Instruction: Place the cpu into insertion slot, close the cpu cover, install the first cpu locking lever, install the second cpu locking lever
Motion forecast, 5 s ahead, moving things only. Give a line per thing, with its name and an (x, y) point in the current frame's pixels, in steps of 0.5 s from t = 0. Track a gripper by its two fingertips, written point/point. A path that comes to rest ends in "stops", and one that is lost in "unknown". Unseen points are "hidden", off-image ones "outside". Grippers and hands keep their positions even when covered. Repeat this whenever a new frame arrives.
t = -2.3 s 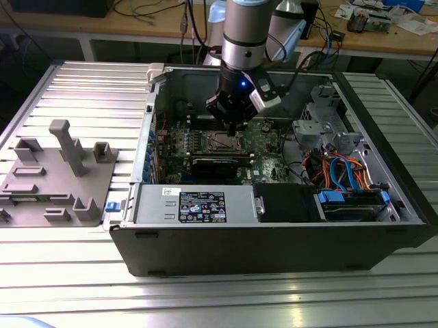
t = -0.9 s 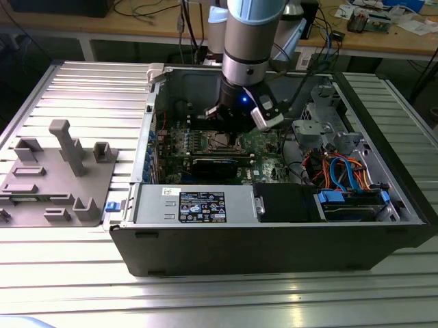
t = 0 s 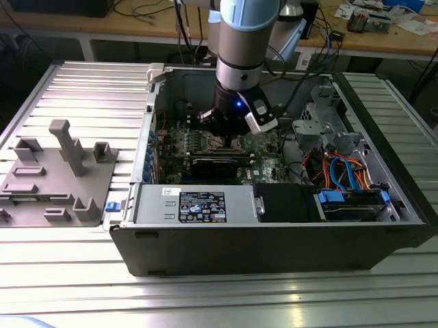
gripper: (227, 145)/(227, 145) (222, 145)/(222, 145) (218, 146)/(217, 146) (215, 147)/(215, 147) (212, 149)/(212, 149) (208, 150)/(208, 150) stops

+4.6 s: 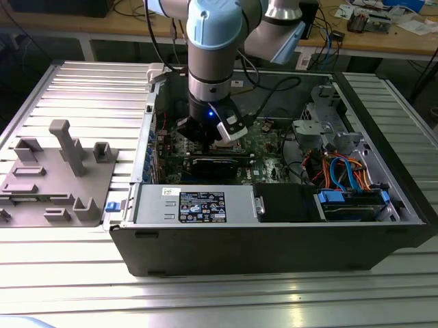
gripper: (206, 149)/(206, 149) (206, 149)/(205, 149) (206, 147)/(206, 147) (208, 146)/(207, 146) (214, 146)/(214, 146) (220, 144)/(220, 144) (223, 142)/(223, 142) (226, 140)/(225, 140) (226, 139)/(225, 139) (226, 136)/(226, 136) (226, 135)/(226, 135)

